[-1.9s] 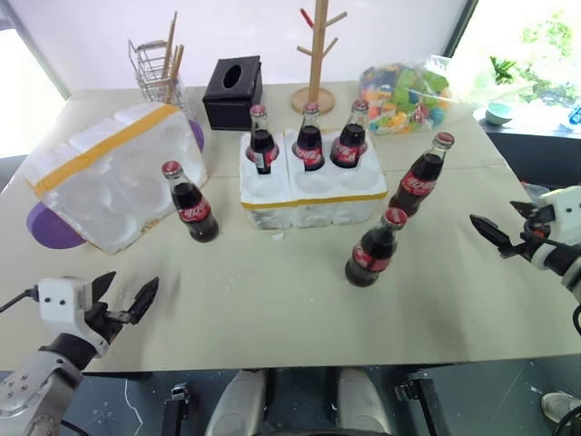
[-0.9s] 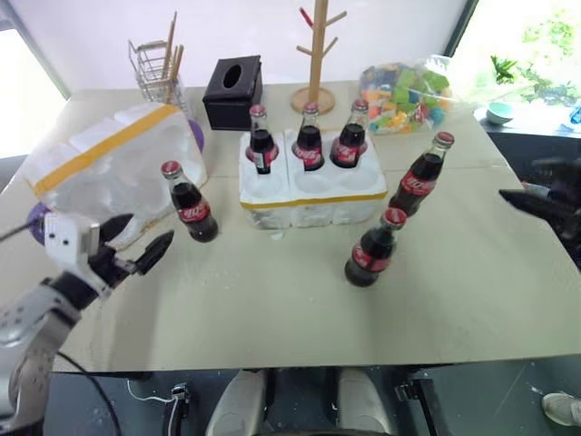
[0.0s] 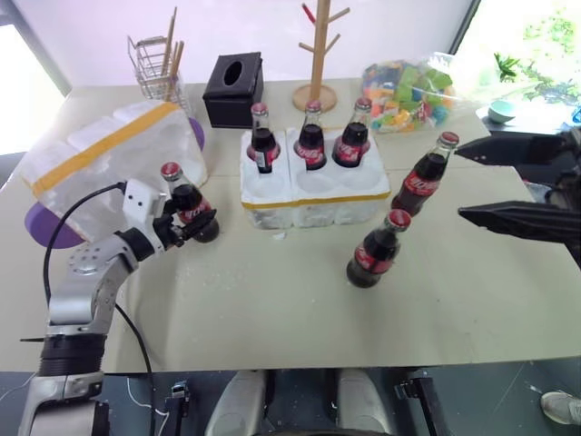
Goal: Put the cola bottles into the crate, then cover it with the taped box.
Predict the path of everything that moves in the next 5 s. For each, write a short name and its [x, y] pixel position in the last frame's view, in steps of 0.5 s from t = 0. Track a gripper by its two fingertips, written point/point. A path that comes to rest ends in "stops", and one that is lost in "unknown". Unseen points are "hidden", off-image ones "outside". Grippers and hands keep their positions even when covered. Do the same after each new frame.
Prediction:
glass cola bottle: [192, 204] [196, 162] [253, 148] [267, 169] [268, 173] [266, 174] [261, 175] [254, 175] stops
glass cola bottle: [377, 251] [379, 251] [378, 251] [379, 247] [377, 246] [375, 245] [376, 220] [373, 126] [308, 149] [304, 157] [300, 165]
glass cola bottle: [423, 179] [425, 178] [424, 177] [425, 175] [422, 177] [419, 176] [416, 175] [408, 171] stops
white foam box with yellow tape: [114, 174] [116, 173] [112, 172] [118, 170] [119, 172] [116, 173] [111, 175] [100, 179] [97, 178] stops
left gripper: [189, 194]/[217, 210] [208, 156]/[231, 179] [259, 147]/[278, 166] [271, 148]/[290, 175] [254, 181]/[261, 221] [260, 201]/[262, 249] [267, 205]/[271, 252] [248, 188]/[260, 232] [243, 186]/[261, 232] [255, 182]/[270, 227] [267, 178]/[280, 222]
right gripper: [453, 151]/[458, 211] [444, 157]/[441, 211] [433, 162]/[422, 208] [436, 170]/[421, 213] [428, 224]/[409, 260] [401, 240]/[379, 272] [379, 209]/[350, 234] [367, 118]/[339, 143] [311, 143]/[288, 166] [367, 157]/[337, 174] [422, 172]/[386, 183]

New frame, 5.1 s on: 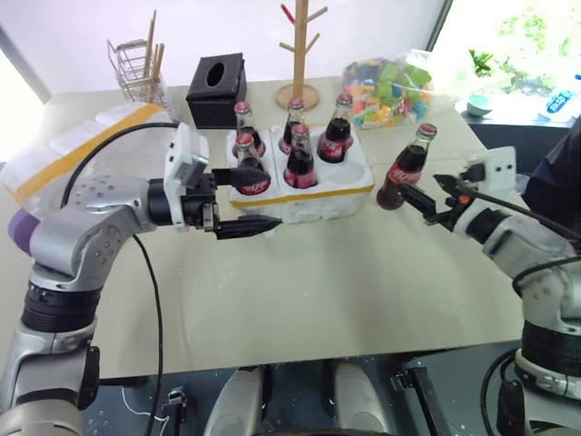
glass cola bottle: [405, 170] [409, 128] [416, 77] [367, 131] [345, 159] [345, 162] [346, 162] [350, 160] [351, 161] [347, 161] [355, 162]
white foam box with yellow tape: [93, 180] [93, 180] [93, 181] [95, 179] [96, 179] [92, 181] [93, 180] [103, 174] [113, 53] [268, 27] [290, 70]
left gripper: [270, 177]/[282, 221] [263, 177]/[277, 220] [253, 175]/[269, 218] [261, 172]/[275, 216] [183, 155]/[201, 199] [83, 173]/[106, 214] [33, 211]/[56, 245] [44, 213]/[64, 235] [60, 127]/[74, 141] [171, 60]/[174, 75] [193, 93]/[198, 106]
right gripper: [433, 175]/[396, 184] [420, 132]/[387, 142] [415, 75]/[384, 86] [366, 129]/[341, 147] [402, 127]/[373, 150] [423, 110]/[401, 141] [407, 110]/[397, 148] [412, 123]/[400, 165] [418, 139]/[403, 177] [416, 153]/[398, 186] [427, 150]/[405, 182]

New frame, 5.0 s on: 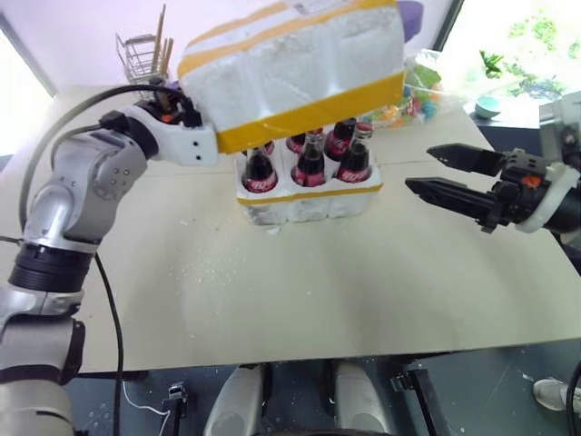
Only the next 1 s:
white foam box with yellow tape: [290, 70] [310, 98] [310, 128]
left gripper: [193, 93]/[198, 106] [209, 92]/[212, 106] [218, 127]/[221, 142]

